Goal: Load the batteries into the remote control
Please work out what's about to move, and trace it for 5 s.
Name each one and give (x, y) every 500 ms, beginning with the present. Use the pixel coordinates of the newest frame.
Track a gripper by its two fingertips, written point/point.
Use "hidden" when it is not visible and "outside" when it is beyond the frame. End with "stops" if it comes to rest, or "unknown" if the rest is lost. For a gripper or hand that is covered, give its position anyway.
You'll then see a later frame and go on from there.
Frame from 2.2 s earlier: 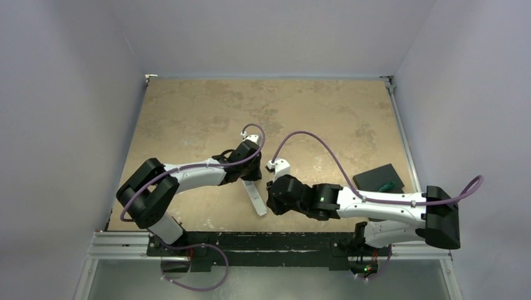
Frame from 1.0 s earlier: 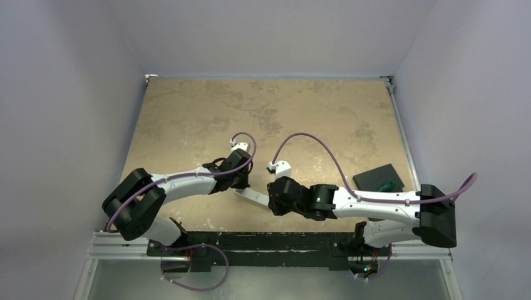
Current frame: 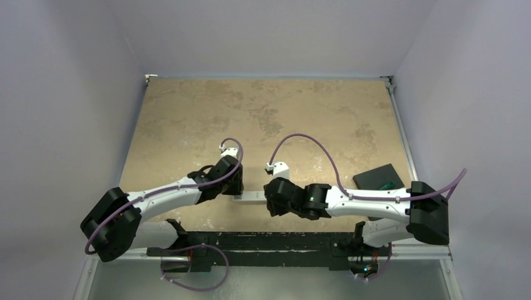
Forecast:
robot's left gripper: (237, 187)/(243, 187) (229, 186)/(243, 186) (231, 196)/(244, 196) (234, 196)/(243, 196) stops
robot's right gripper: (267, 207)/(274, 204) (266, 207)/(275, 203) (267, 205)/(277, 201) (266, 203)/(277, 199) (267, 196)/(280, 193) (266, 196)/(279, 193) (265, 195)/(279, 194) (265, 195)/(278, 194) (264, 195)/(275, 194) stops

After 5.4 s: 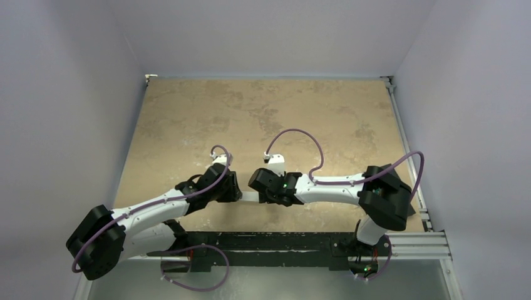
robot's left gripper: (236, 195)/(241, 194) (233, 196)/(242, 196) (231, 190)/(242, 190) (230, 188)/(242, 188) (222, 178)/(236, 178) (217, 180)/(231, 180) (216, 180)/(230, 180) (216, 181)/(231, 181) (220, 184)/(234, 184) (232, 194)/(245, 193) (243, 193)/(255, 193)
robot's right gripper: (262, 195)/(274, 194) (262, 194)/(277, 193) (260, 195)/(280, 187) (256, 205)/(272, 188) (255, 206)/(269, 188) (255, 207)/(269, 189) (257, 208)/(269, 192) (259, 206)/(268, 196) stops

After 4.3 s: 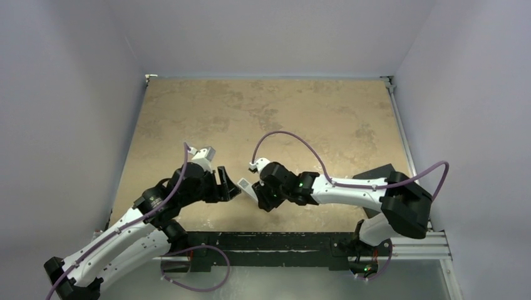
robot's left gripper: (227, 191)/(240, 191) (239, 193)/(251, 193) (248, 191)/(259, 192) (254, 189)/(262, 191) stops
robot's right gripper: (260, 206)/(266, 200) (262, 201)/(268, 196) (263, 205)/(267, 201) (265, 208)/(267, 205) (266, 206)/(266, 205) (267, 205)/(266, 203) (267, 205)/(266, 204) (267, 205)/(266, 204) (267, 205)/(266, 204) (268, 206)/(268, 202) (269, 199)/(276, 194)

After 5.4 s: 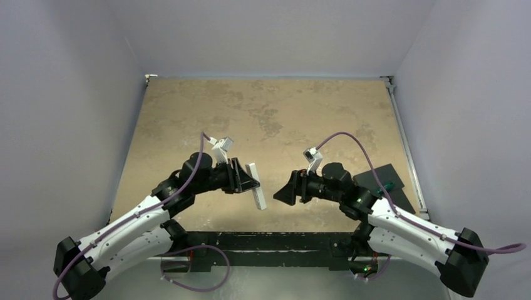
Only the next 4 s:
white remote control: (256, 186) (260, 191) (269, 196) stops
robot's left gripper: (254, 183)/(258, 183) (259, 187)/(265, 188) (268, 192)/(275, 194) (270, 192)/(277, 195) (269, 195)/(276, 197) (266, 192)/(280, 197) (268, 182)/(284, 188) (248, 171)/(271, 177) (209, 154)/(234, 156)
robot's right gripper: (274, 195)/(286, 191) (281, 191)/(297, 188) (288, 187)/(305, 185) (290, 187)/(307, 185) (292, 185)/(310, 183) (292, 185)/(310, 183) (293, 182)/(312, 180) (299, 174)/(320, 172) (309, 156)/(331, 157)

